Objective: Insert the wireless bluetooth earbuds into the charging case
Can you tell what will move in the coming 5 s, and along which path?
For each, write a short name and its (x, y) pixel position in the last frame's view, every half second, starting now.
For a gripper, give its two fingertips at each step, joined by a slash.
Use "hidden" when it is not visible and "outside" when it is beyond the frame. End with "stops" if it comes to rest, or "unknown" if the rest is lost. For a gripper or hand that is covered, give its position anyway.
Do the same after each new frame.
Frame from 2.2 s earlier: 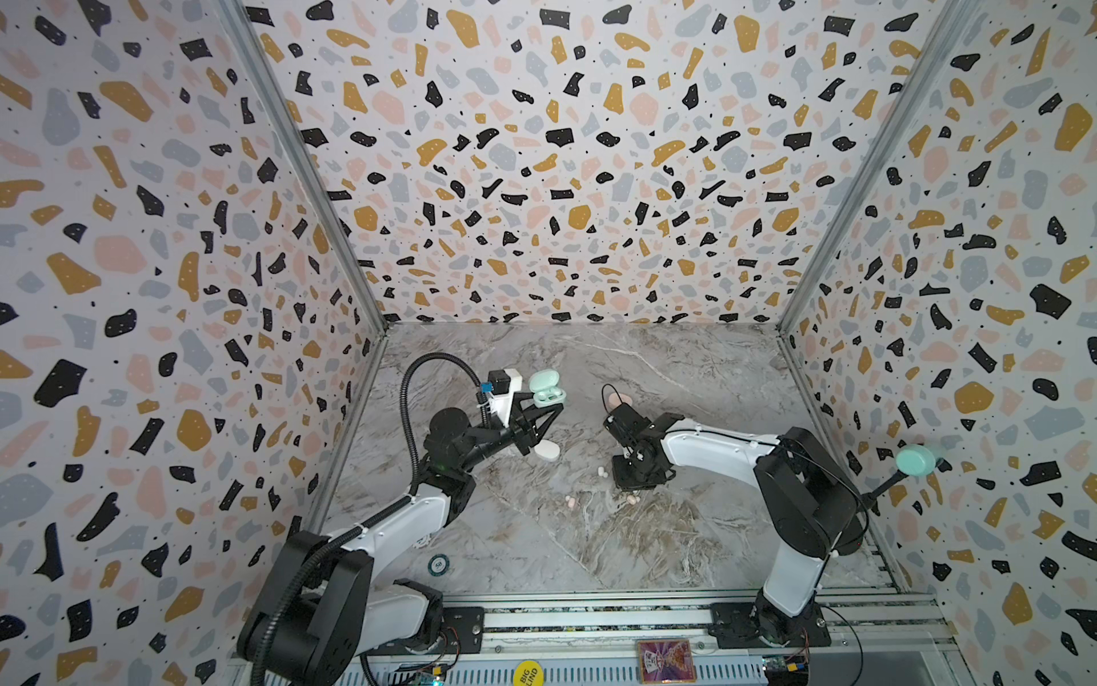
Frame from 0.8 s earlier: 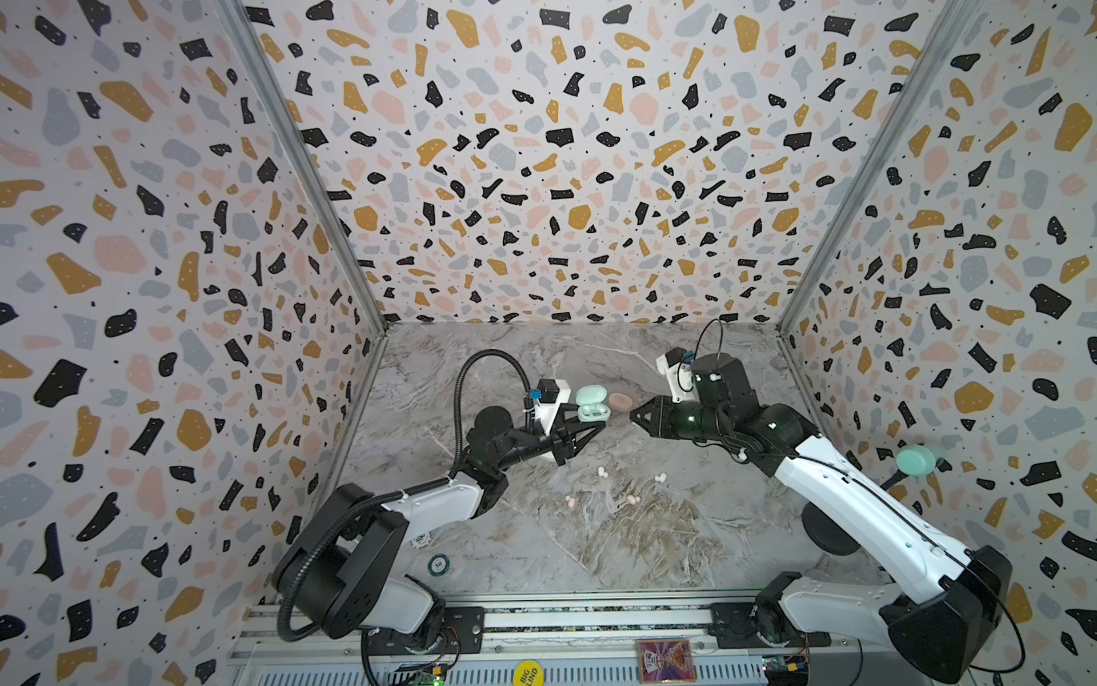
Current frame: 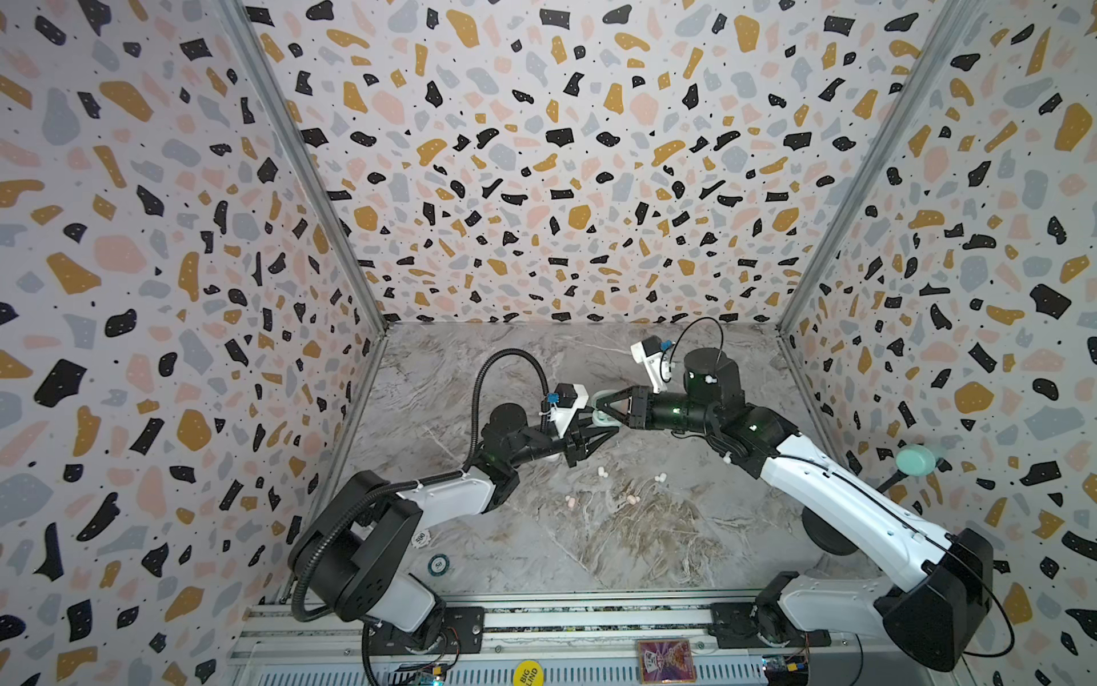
robot's left gripper: (611, 414)/(618, 430) (611, 412)/(618, 429) (610, 412)/(618, 428) (610, 413)/(618, 430) (610, 412)/(617, 428) (610, 412)/(617, 428) (610, 412)/(618, 429) (610, 413)/(618, 429) (608, 410)/(619, 433) (558, 401)/(592, 429) (516, 406)/(556, 420)
robot's right gripper: (597, 403)/(600, 404) (595, 407)/(598, 407) (595, 407)/(598, 408) (598, 408)/(608, 409) (619, 381)/(633, 383) (598, 380)/(613, 381) (605, 407)/(621, 407) (584, 420)/(613, 416) (591, 418)/(614, 415) (665, 442)/(689, 445) (695, 447)/(719, 455)

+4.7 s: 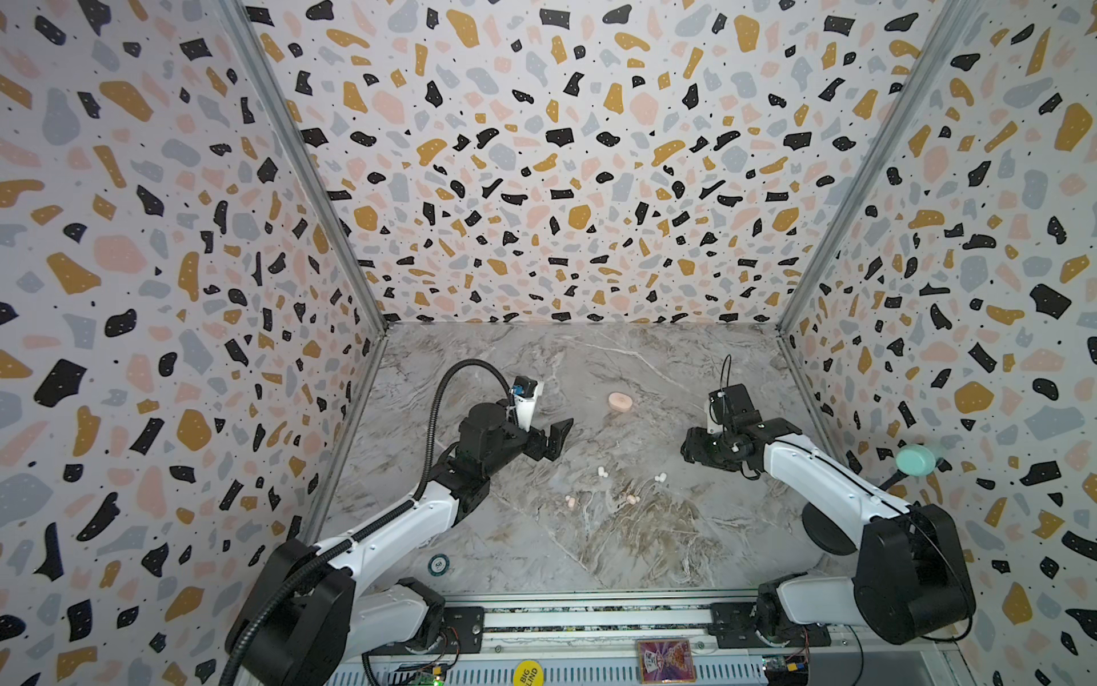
pink charging case: (620, 401) (620, 401) (620, 401) (620, 401) (620, 401) (619, 408) (617, 418) (619, 424) hidden (626, 415) (626, 415)
robot's left gripper: (534, 402)/(571, 422) (511, 406)/(551, 418) (505, 407)/(546, 417) (507, 408)/(547, 419) (510, 408)/(550, 419) (512, 406)/(552, 417) stops
robot's right gripper: (682, 451)/(706, 456) (696, 454)/(720, 461) (692, 455)/(728, 466) (654, 414)/(695, 421) (609, 393)/(640, 395) (603, 392)/(621, 392) (601, 412)/(617, 408) (603, 424)/(628, 416) (620, 430)/(646, 420) (624, 423)/(657, 413) (607, 410)/(639, 399)

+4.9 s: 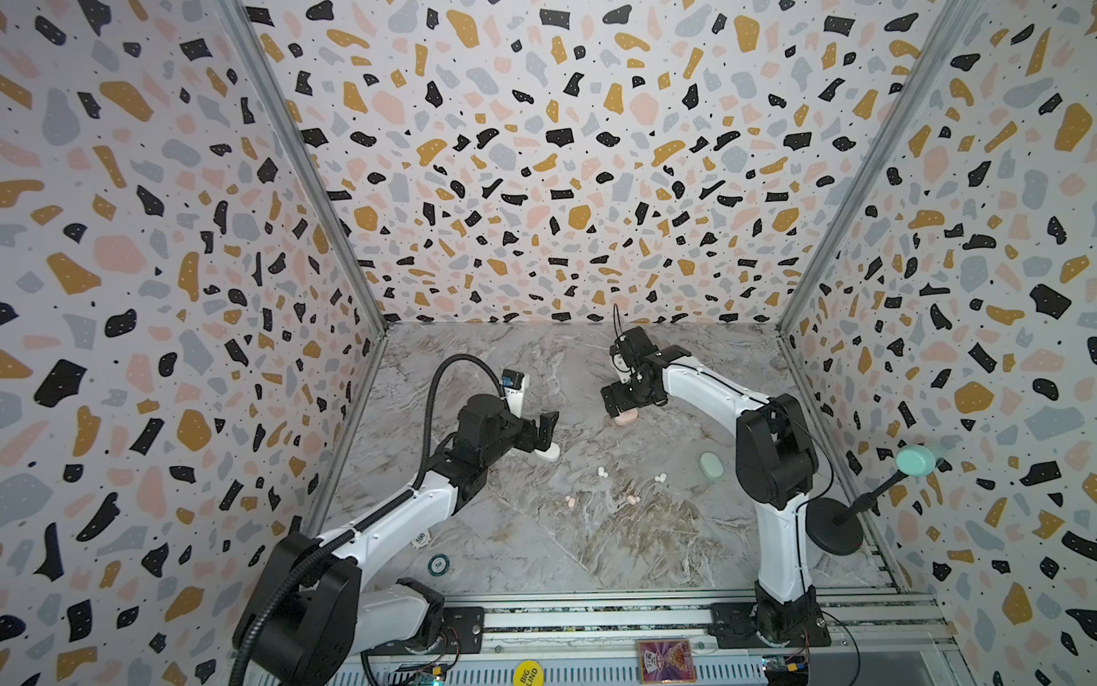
pink charging case: (626, 415) (626, 415) hidden hidden hidden hidden hidden hidden (631, 442) stops
robot's left gripper: (518, 402)/(557, 415) (518, 403)/(557, 415) (518, 403)/(557, 415) (518, 403)/(557, 415) (520, 403)/(558, 416) (556, 411)/(590, 436) (604, 418)/(629, 454) (633, 423)/(649, 456) (639, 429)/(650, 457) stops
robot's right gripper: (608, 408)/(641, 397) (611, 417)/(637, 408) (613, 417)/(636, 409) (615, 418)/(637, 410) (616, 419)/(637, 411) (620, 397)/(644, 391) (620, 426)/(645, 423) (623, 438)/(649, 437) stops

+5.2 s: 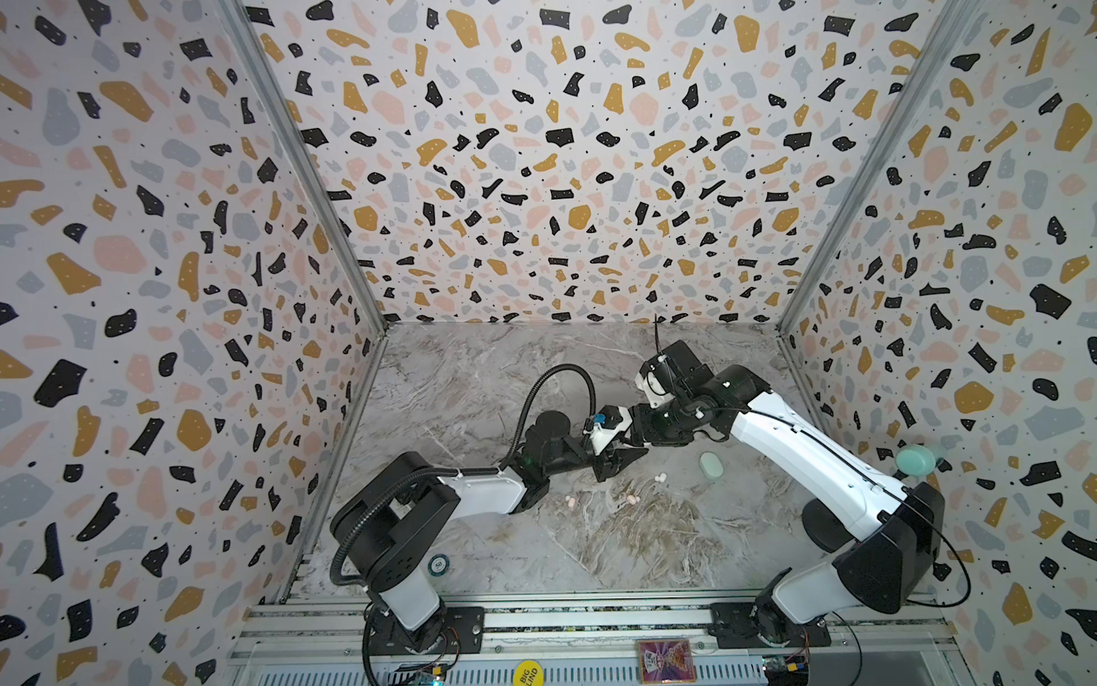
robot's left gripper: (640, 433)/(649, 453) (640, 433)/(649, 454) (640, 432)/(649, 455) (640, 433)/(649, 455) (640, 434)/(648, 453) (642, 434)/(649, 452) (635, 447)/(642, 464) (631, 452)/(636, 471) stops
robot's right gripper: (620, 439)/(646, 439) (620, 438)/(646, 438) (620, 439)/(646, 439) (620, 438)/(646, 439) (620, 439)/(646, 440) (618, 439)/(648, 440) (630, 422)/(664, 426) (629, 447)/(658, 427) (615, 467)/(638, 434) (619, 465)/(642, 433) (624, 439)/(653, 407)

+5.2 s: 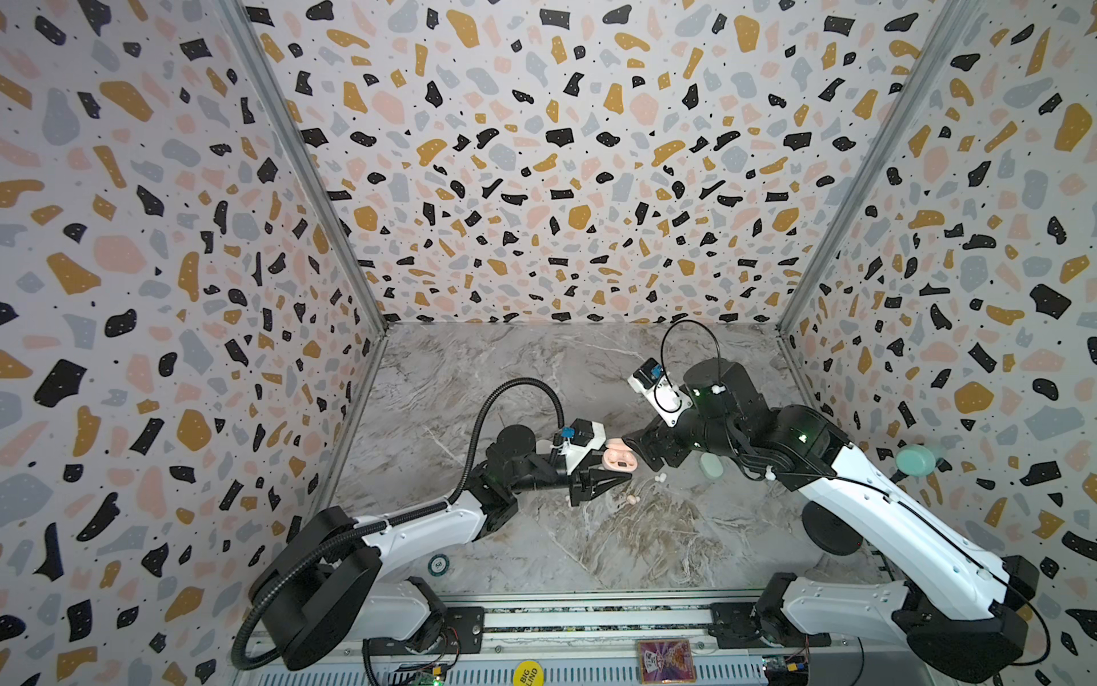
pink charging case: (619, 454) (619, 453) (622, 451) (622, 447) (607, 435) (586, 415) (579, 408) stops
robot's left gripper: (626, 456)/(631, 476) (627, 455)/(631, 475) (627, 457)/(631, 477) (629, 455)/(633, 474) (614, 443)/(619, 459) (592, 420)/(600, 434) (585, 414)/(594, 428) stops
robot's right gripper: (623, 439)/(654, 406) (624, 450)/(653, 417) (630, 427)/(660, 402) (640, 418)/(672, 395) (653, 446)/(690, 441) (623, 500)/(653, 497) (612, 499)/(640, 497) (601, 500)/(627, 499) (596, 498)/(621, 496) (600, 513)/(626, 506) (622, 511)/(648, 502)

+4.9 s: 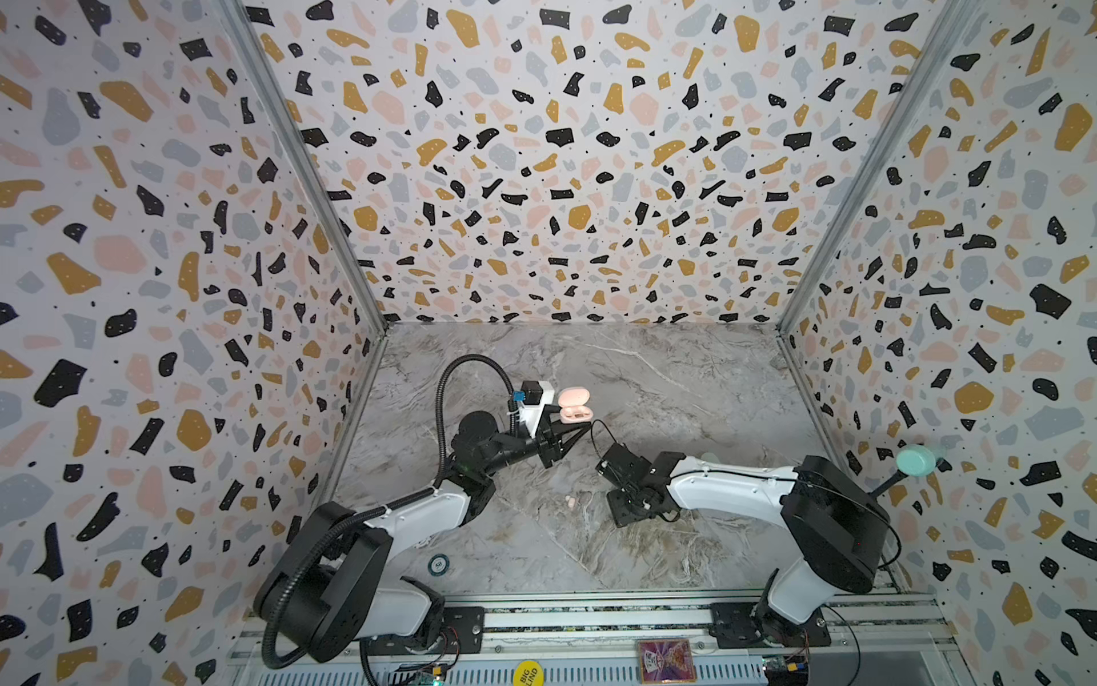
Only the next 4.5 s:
robot's right gripper: (617, 512)/(643, 504) (623, 497)/(649, 491) (603, 506)/(627, 505) (600, 507)/(622, 507) (587, 503)/(609, 503) (583, 497)/(605, 495) (590, 499)/(610, 497) (581, 498)/(599, 495) (580, 501)/(597, 498) (593, 500)/(609, 497)

